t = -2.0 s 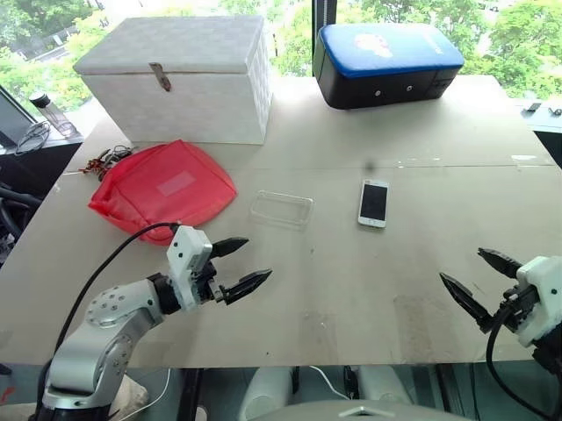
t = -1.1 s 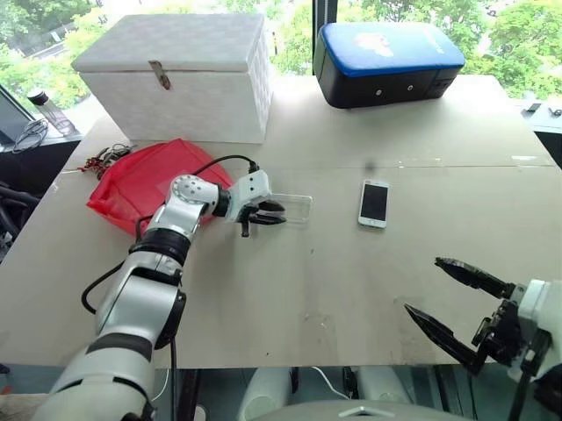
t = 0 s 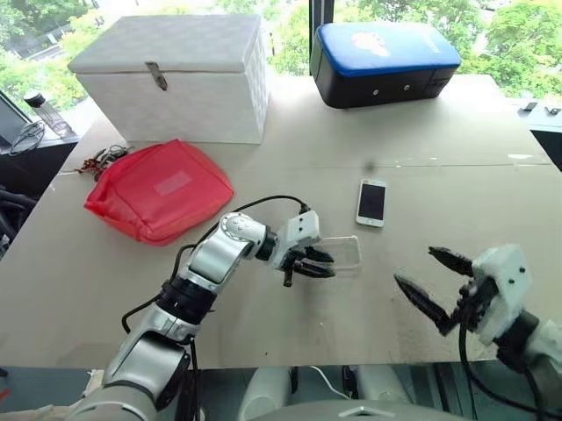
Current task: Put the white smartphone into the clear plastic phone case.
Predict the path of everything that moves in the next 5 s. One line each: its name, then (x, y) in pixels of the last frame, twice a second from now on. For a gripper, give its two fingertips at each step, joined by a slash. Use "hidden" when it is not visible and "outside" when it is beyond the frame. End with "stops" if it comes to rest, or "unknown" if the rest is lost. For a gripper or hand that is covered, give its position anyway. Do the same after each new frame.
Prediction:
clear plastic phone case: (328, 254) (328, 254) (320, 254) (315, 256) (320, 256) (326, 255) stops
white smartphone: (371, 203) (371, 203) (363, 203) (355, 203) (352, 218) (349, 238) (340, 256) (339, 247) (342, 251) (341, 252) (336, 252)
left gripper: (335, 261)/(335, 275) (299, 208)/(313, 245) (246, 195)/(261, 233) (250, 196)/(268, 235) (253, 201)/(271, 240) (251, 206)/(270, 242) (246, 212)/(266, 248) (247, 210)/(268, 245) (249, 210)/(270, 246) (251, 210)/(272, 246) (255, 217)/(273, 248)
right gripper: (429, 249)/(393, 275) (386, 183)/(364, 193) (374, 196)/(349, 200) (368, 203)/(343, 203) (361, 211)/(346, 226) (352, 222)/(350, 254) (339, 238)/(346, 272) (339, 230)/(343, 262) (341, 232)/(349, 265) (340, 232)/(347, 269) (341, 225)/(346, 266)

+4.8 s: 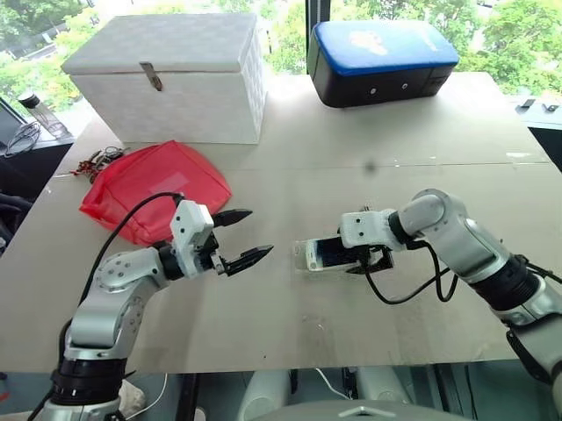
white smartphone: (339, 253) (332, 251) (332, 250) (332, 249) (333, 249) (333, 248) (328, 249) (325, 250) (330, 248) (338, 256) (339, 259)
left gripper: (253, 211)/(274, 246) (258, 225)/(270, 251) (266, 237)/(272, 250) (273, 248)/(274, 250) (275, 247)/(276, 250) (279, 246)/(280, 250) (279, 247)/(280, 250) (279, 249)/(280, 253) (292, 250)/(293, 253) (306, 246)/(306, 249) (288, 249)/(288, 252)
right gripper: (338, 231)/(345, 272) (344, 216)/(348, 257) (324, 231)/(326, 251) (310, 245)/(310, 248) (331, 232)/(332, 236) (362, 219)/(362, 222) (363, 240)/(363, 243) (361, 235)/(361, 238) (360, 226)/(360, 229) (369, 242)/(369, 245) (363, 230)/(363, 233)

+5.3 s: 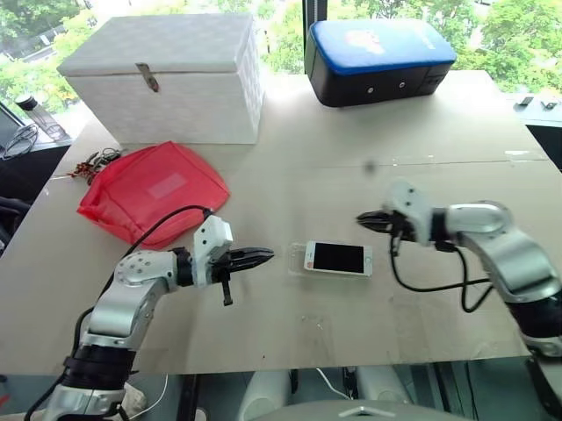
left gripper: (274, 252)/(274, 255) (273, 254)/(273, 257) (273, 255)/(273, 258) (271, 256)/(272, 259) (268, 257)/(269, 261) (267, 260)/(267, 263) (266, 260)/(266, 263) (266, 258)/(266, 261) stops
right gripper: (357, 218)/(357, 220) (329, 240)/(329, 243) (322, 252)/(322, 256) (319, 250)/(319, 253) (318, 234)/(318, 237) (315, 241)/(315, 245) (313, 251)/(313, 254) (313, 252)/(313, 255) (318, 256)/(319, 260) (321, 261)/(322, 265) (319, 256)/(320, 259)

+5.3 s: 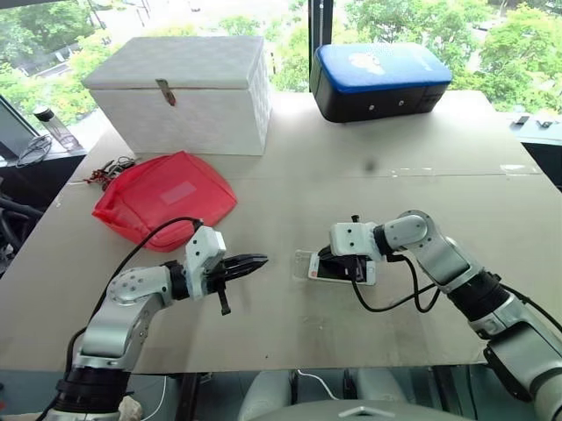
left gripper: (268, 256)/(269, 260) (268, 258)/(269, 261) (269, 259)/(270, 261) (270, 259)/(270, 261) (272, 261)/(273, 264) (275, 261)/(275, 264) (275, 263)/(275, 266) (276, 265)/(276, 269) (270, 272)/(271, 275) (270, 270)/(270, 273) (277, 263)/(278, 266)
right gripper: (318, 253)/(319, 256) (316, 252)/(316, 255) (321, 266)/(322, 269) (316, 268)/(317, 271) (337, 285)/(339, 289) (348, 285)/(350, 289) (340, 276)/(341, 280) (320, 267)/(321, 271) (315, 264)/(316, 268) (315, 272)/(315, 276) (317, 246)/(318, 250)

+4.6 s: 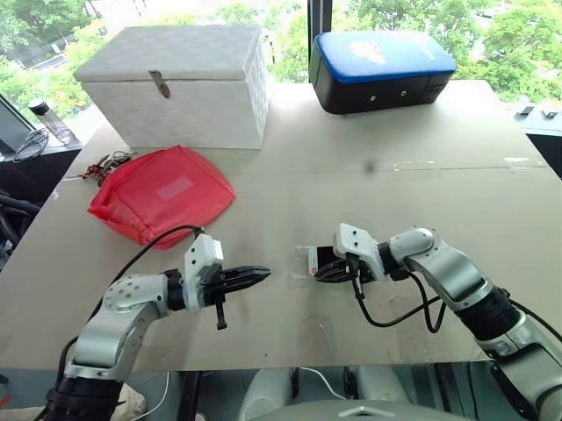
white smartphone: (342, 261) (341, 260) (341, 259) (342, 260) (343, 260) (336, 260) (326, 261) stops
left gripper: (270, 269)/(270, 273) (278, 261)/(279, 265) (278, 261)/(279, 264) (278, 256)/(279, 260) (285, 257)/(285, 261) (293, 261)/(293, 264) (292, 261)/(292, 264) (290, 261)/(290, 264) (304, 253)/(304, 256) (308, 259)/(308, 263) (307, 263)/(307, 267)
right gripper: (314, 275)/(315, 278) (318, 239)/(319, 243) (315, 248)/(316, 252) (326, 209)/(326, 212) (376, 240)/(376, 244) (371, 258)/(371, 261) (361, 261)/(361, 265) (358, 261)/(358, 264) (359, 237)/(359, 241) (350, 241)/(351, 244) (343, 251)/(344, 254)

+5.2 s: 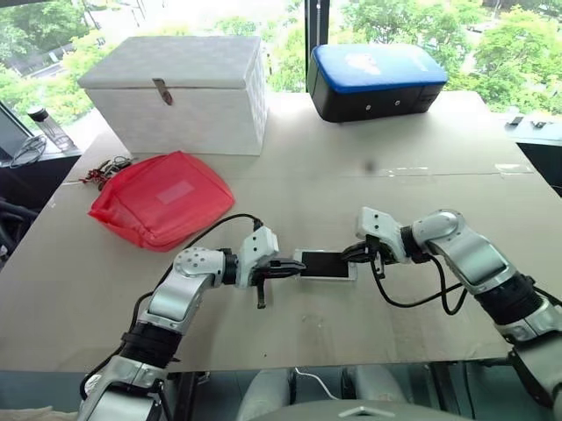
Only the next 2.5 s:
clear plastic phone case: (325, 266) (326, 268) (328, 269) (331, 271) stops
white smartphone: (325, 265) (326, 268) (328, 269) (331, 270) stops
right gripper: (341, 254)/(342, 258) (341, 257)/(342, 260) (343, 260)/(343, 264) (345, 277)/(346, 281) (351, 278)/(352, 282) (357, 282)/(357, 285)

